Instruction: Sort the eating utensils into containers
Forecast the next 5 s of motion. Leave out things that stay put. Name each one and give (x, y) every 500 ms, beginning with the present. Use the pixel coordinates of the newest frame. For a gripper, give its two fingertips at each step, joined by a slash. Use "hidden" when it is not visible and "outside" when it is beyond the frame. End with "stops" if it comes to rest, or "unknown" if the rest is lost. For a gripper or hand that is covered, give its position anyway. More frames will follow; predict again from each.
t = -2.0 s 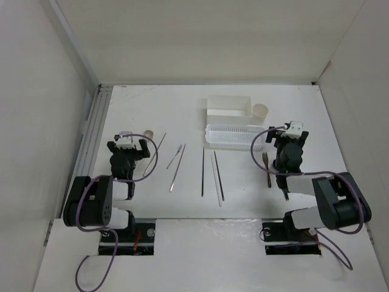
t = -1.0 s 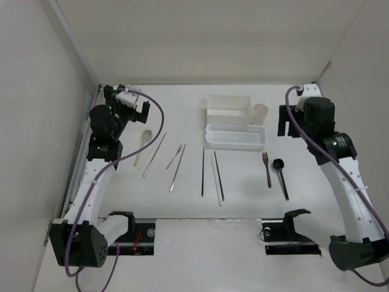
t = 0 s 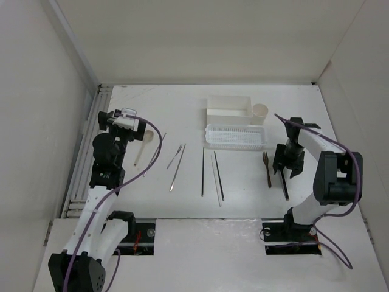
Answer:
black spoon: (281, 178) (284, 170) (291, 128) hidden hidden hidden (229, 115) stops
beige spoon: (143, 147) (143, 147) (143, 147) (143, 147) (143, 147) (143, 147) (143, 147) (140, 146) (140, 104) hidden hidden
robot's left gripper: (113, 111)/(140, 118) (108, 113)/(135, 117) (112, 112)/(139, 118) (129, 109)/(150, 115) (127, 119)/(148, 124) (130, 133)/(149, 141) (134, 145)/(148, 151) (139, 145)/(142, 146) (138, 106)/(140, 107) (226, 81)/(227, 83) (232, 94)/(233, 98)
robot's right gripper: (276, 174)/(290, 178) (283, 180)/(284, 180) (296, 149)/(297, 149) (236, 85)/(237, 84) (229, 97)/(230, 96) (230, 105)/(232, 100) (232, 84)/(237, 79) (235, 72)/(240, 67) (255, 69)/(261, 66) (306, 75)/(315, 75) (309, 85)/(322, 85)

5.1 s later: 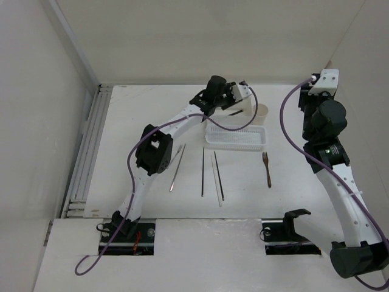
brown wooden fork: (267, 169) (267, 169) (267, 169) (267, 169) (268, 161) (278, 123) (272, 93) (263, 94) (259, 105) stops
robot's left gripper: (231, 94)/(234, 100) (214, 78)/(226, 92) (138, 110)/(155, 112) (127, 113)/(145, 114) (123, 114)/(142, 115) (140, 123)/(156, 128) (141, 129)/(155, 136) (142, 130)/(156, 137) (145, 132)/(151, 135) (147, 150)/(153, 156) (144, 149)/(147, 151)
robot's right gripper: (309, 85)/(322, 85) (293, 89)/(322, 89) (260, 158)/(275, 162) (261, 170)/(271, 173) (266, 171)/(266, 171) (280, 121)/(280, 121) (271, 96)/(271, 96) (262, 93)/(262, 93) (257, 94)/(265, 94) (262, 81)/(272, 80) (267, 79)/(279, 77)

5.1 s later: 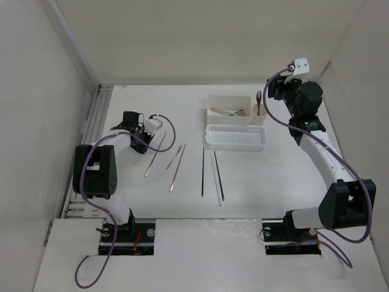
white chopstick: (145, 149) (164, 130) (186, 108) (222, 126) (228, 130) (232, 134) stops
silver chopstick: (155, 155) (155, 155) (155, 155) hidden hidden hidden (155, 155) (155, 155) (154, 152) (158, 140) (214, 127)
robot's left gripper: (145, 149)/(146, 150) (143, 142)/(145, 142) (190, 104)/(191, 106) (226, 129)/(227, 130) (232, 126)/(232, 128) (231, 127)/(232, 134) (196, 99)/(205, 107) (152, 151)/(161, 155) (154, 154)/(156, 154) (159, 139)/(160, 139) (216, 125)/(217, 127)
robot's right gripper: (268, 79)/(280, 76) (269, 77)/(282, 74) (275, 77)/(288, 75) (290, 81)/(304, 79) (291, 82)/(305, 79) (293, 84)/(308, 81) (277, 86)/(300, 80) (251, 98)/(272, 90) (254, 96)/(276, 88) (256, 91)/(278, 84) (257, 86)/(281, 78)

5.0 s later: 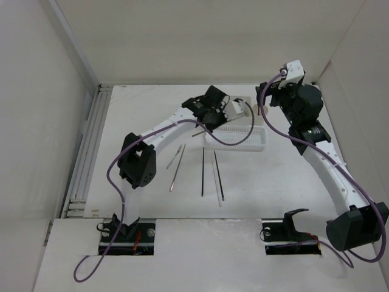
silver chopstick: (216, 127) (235, 128) (235, 134) stops
small silver fork: (174, 156) hidden hidden (174, 156) (174, 156) (174, 156) (174, 156) (174, 155) (174, 154) (175, 152) (178, 146)
robot's left gripper: (216, 126)/(217, 127) (237, 125)/(237, 127) (240, 125)/(241, 133) (214, 114)/(217, 118) (168, 153)/(173, 157) (170, 154)/(176, 158) (174, 157)/(178, 160) (176, 156)/(177, 157) (175, 154)/(176, 154) (176, 152)/(177, 153) (178, 147)/(179, 147)
robot's right gripper: (258, 86)/(281, 78) (266, 90)/(290, 83) (268, 91)/(292, 84) (266, 91)/(290, 83) (243, 103)/(265, 94) (244, 111)/(266, 102) (248, 111)/(271, 104) (252, 111)/(276, 105) (256, 110)/(280, 105) stops

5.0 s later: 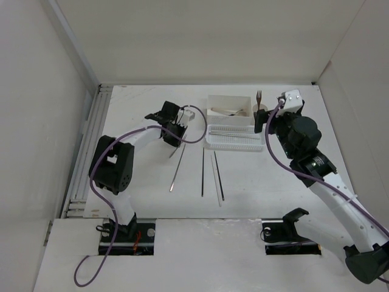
small silver fork: (178, 146) (186, 108) (200, 94) (206, 95) (207, 91) (206, 88) (205, 86) (205, 85) hidden (271, 86) (268, 96)
robot's left gripper: (179, 145)/(180, 146) (187, 108)/(188, 108) (200, 95)/(201, 95) (205, 96)/(207, 97) (207, 92)/(208, 93) (203, 85)/(205, 86) (205, 85)/(207, 86) (206, 85)/(207, 86) (193, 76)/(215, 86) (168, 74)/(192, 80) (171, 78)/(194, 85)
robot's right gripper: (255, 111)/(279, 105) (246, 107)/(268, 101) (223, 91)/(237, 91) (211, 90)/(218, 91) (210, 94)/(218, 94) (198, 98)/(206, 95) (197, 96)/(203, 95) (197, 93)/(198, 93) (214, 88)/(214, 88) (269, 88)/(269, 88) (265, 96)/(265, 96)

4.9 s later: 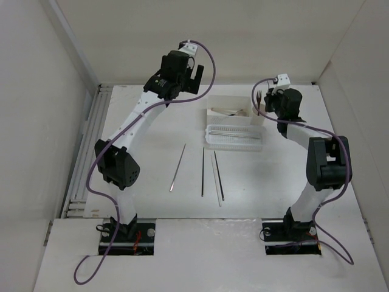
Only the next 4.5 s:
small silver fork: (268, 96) (266, 95) hidden (260, 108) stops
silver chopstick: (177, 168) (177, 168) (177, 168) (177, 168) (177, 167) (174, 165) (169, 159) (175, 133) (220, 130) (232, 132)
robot's left gripper: (171, 78)/(194, 84) (170, 78)/(193, 84) (170, 77)/(193, 84) (164, 99)/(184, 106) (167, 151)/(184, 162) (177, 157)/(179, 159) (175, 152)/(176, 153) (183, 124)/(184, 125) (237, 123)/(238, 124) (243, 122)/(243, 123)
robot's right gripper: (265, 97)/(265, 97) (264, 97)/(264, 97) (259, 100)/(267, 98) (268, 81)/(284, 78) (269, 102)/(286, 98) (274, 100)/(291, 97) (276, 100)/(294, 96) (277, 99)/(296, 95) (295, 93)/(316, 93) (311, 96)/(335, 99)

